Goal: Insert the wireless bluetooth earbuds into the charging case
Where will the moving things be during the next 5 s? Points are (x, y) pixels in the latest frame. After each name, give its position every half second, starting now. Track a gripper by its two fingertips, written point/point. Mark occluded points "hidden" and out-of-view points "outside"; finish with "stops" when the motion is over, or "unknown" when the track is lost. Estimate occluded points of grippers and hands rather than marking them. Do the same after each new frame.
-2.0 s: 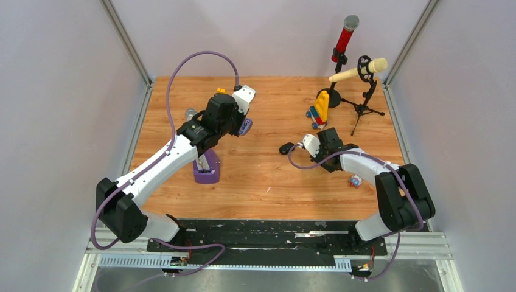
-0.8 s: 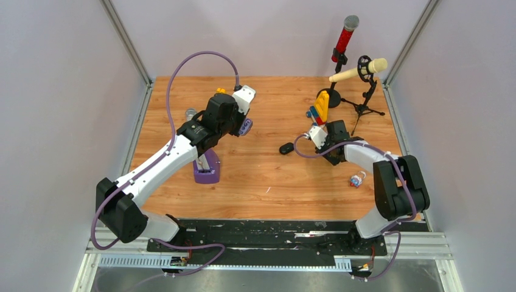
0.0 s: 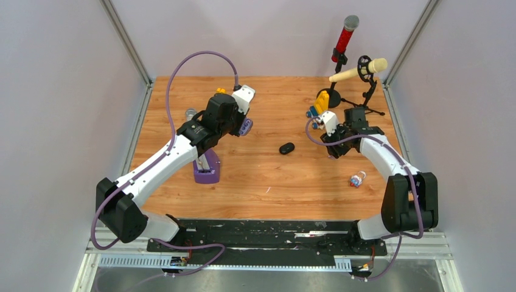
purple charging case: (245, 127) (245, 127) (245, 127) (245, 127) (245, 127) (245, 127) (245, 127) (245, 127) (253, 130) (263, 134) (261, 133)
small purple earbud: hidden hidden hidden hidden hidden (332, 158) (331, 158) (329, 158) (315, 162) (299, 167) hidden
robot's left gripper: (239, 119)/(242, 121) (239, 119)/(242, 121) (239, 119)/(242, 121) (239, 119)/(242, 121) (239, 119)/(242, 121) (239, 119)/(242, 121) (239, 119)/(242, 121) (239, 119)/(242, 121) (251, 123)/(254, 125) (261, 128)/(263, 129) (247, 130)/(249, 131)
robot's right gripper: (329, 153)/(334, 148) (328, 162)/(334, 154) (330, 160)/(336, 152) (338, 143)/(344, 138) (333, 152)/(338, 149) (335, 157)/(340, 154) (335, 158)/(337, 156) (331, 159)/(333, 157) (313, 132)/(315, 128) (277, 138)/(278, 133) (301, 141)/(303, 137)

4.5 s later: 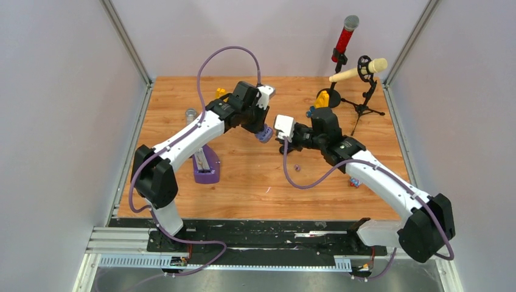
purple charging case: (264, 134) (261, 133) (258, 132) (256, 131) (253, 130) (250, 129) (248, 128) (246, 127) stops
robot's left gripper: (261, 128)/(263, 129) (246, 129)/(249, 130) (245, 126)/(248, 127) (245, 126)/(248, 127) (243, 124)/(246, 125) (242, 123)/(245, 124) stops
robot's right gripper: (277, 138)/(278, 134) (303, 142)/(305, 138) (319, 163)/(323, 158) (323, 177)/(326, 169) (321, 177)/(321, 170) (315, 178)/(314, 172) (313, 178)/(312, 172) (315, 176)/(313, 170) (318, 178)/(316, 172) (317, 174)/(316, 170) (317, 173)/(315, 169)

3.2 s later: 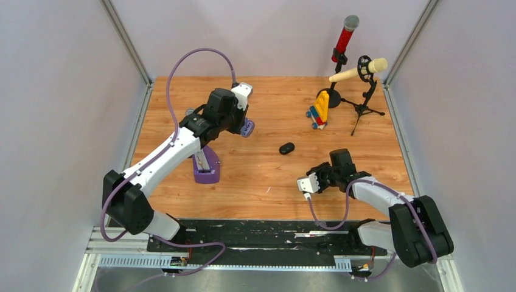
purple charging case: (247, 127) (246, 127) (245, 126) (244, 126) (243, 125) (242, 124) (241, 124) (240, 123) stops
robot's right gripper: (312, 176)/(311, 170) (318, 179)/(316, 173) (317, 173)/(315, 169) (317, 174)/(316, 170) (316, 173)/(315, 170) (315, 175)/(312, 171) (311, 175)/(309, 171) (295, 180)/(294, 177) (290, 186)/(290, 184) (278, 183)/(278, 181) (284, 177)/(287, 152)

